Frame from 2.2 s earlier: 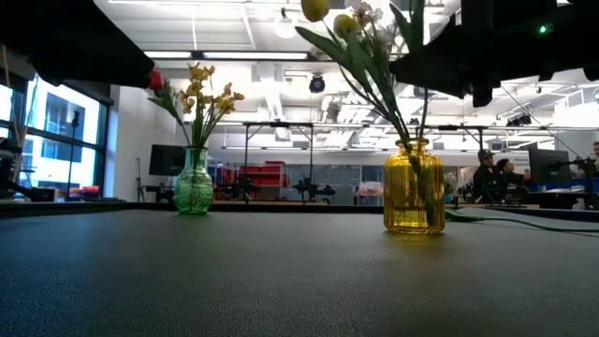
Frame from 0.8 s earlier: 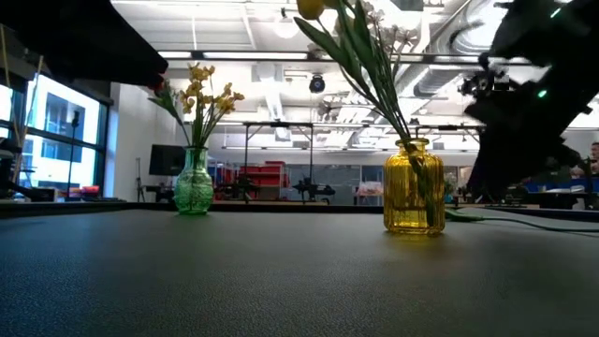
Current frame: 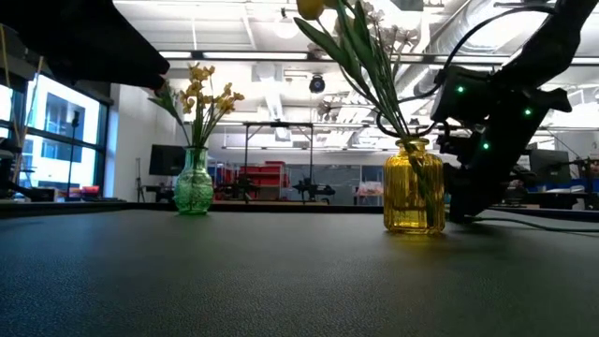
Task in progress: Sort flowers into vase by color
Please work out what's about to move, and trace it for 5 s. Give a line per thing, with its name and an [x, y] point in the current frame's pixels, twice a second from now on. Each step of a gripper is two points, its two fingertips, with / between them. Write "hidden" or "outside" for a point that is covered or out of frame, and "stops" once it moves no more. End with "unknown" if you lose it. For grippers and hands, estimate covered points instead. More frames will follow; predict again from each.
red tulip with green stem: [485, 218] [464, 168] [437, 116] [410, 64] [395, 34] [399, 39] [408, 43] [423, 46] [426, 47] [418, 47] [402, 56]
right gripper: [451, 220]/[462, 222] [452, 172]/[461, 176] outside outside outside outside outside outside outside outside outside

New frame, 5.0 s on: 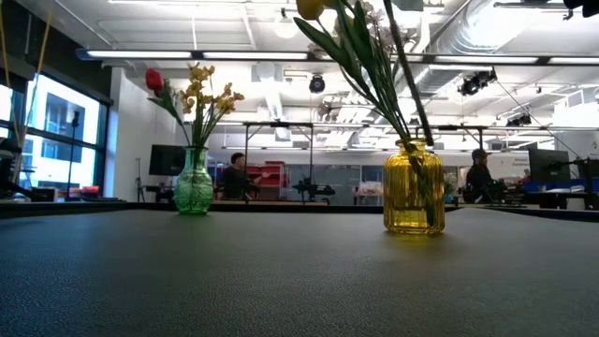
red tulip with green stem: [402, 56] hidden [184, 54] [171, 44] [191, 71] [194, 104] [195, 115] stops
left gripper: outside outside [194, 22]/[190, 29] [176, 27]/[172, 34] [193, 51]/[189, 59] [195, 83]/[191, 91] [196, 90]/[190, 98] [187, 53]/[176, 61] [199, 13]/[197, 32] [195, 22]/[202, 50] [195, 43]/[198, 70]
right gripper: outside outside outside outside outside outside outside outside outside [475, 76]/[485, 86] [428, 134]/[444, 148]

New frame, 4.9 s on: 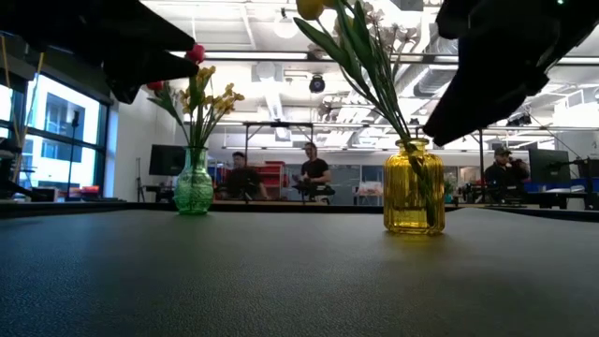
yellow ribbed glass vase: [414, 189] [411, 189] [407, 189] [406, 186] [407, 185] [428, 184] [448, 182] [450, 186] [447, 192] stops
right gripper: [423, 130]/[438, 145] [417, 140]/[427, 155] [389, 142]/[391, 162] [390, 143]/[394, 152] [389, 144]/[393, 152] [411, 149]/[415, 155] [433, 154]/[437, 159] [435, 160]/[439, 164] [431, 165]/[436, 169] [443, 160]/[452, 162] [454, 155]/[468, 155]

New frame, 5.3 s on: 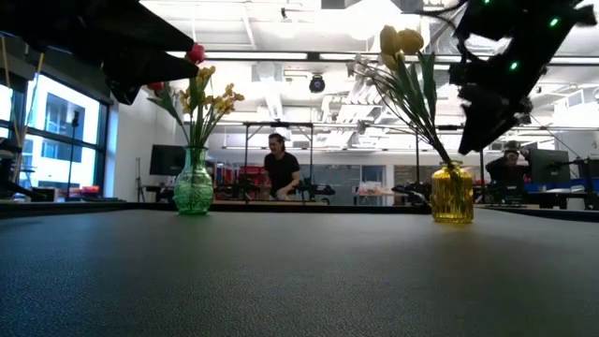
left gripper: [193, 44]/[197, 71] [191, 43]/[195, 70] [203, 55]/[202, 78] [168, 47]/[171, 68] [155, 56]/[157, 71] [151, 72]/[149, 80] [154, 82]/[152, 88] [159, 90]/[157, 96] [162, 95]/[160, 101] stops
right gripper: [461, 153]/[477, 151] [463, 68]/[469, 71] [453, 59]/[457, 65] [467, 57]/[470, 64] [473, 56]/[476, 63] [475, 58]/[478, 64] stops

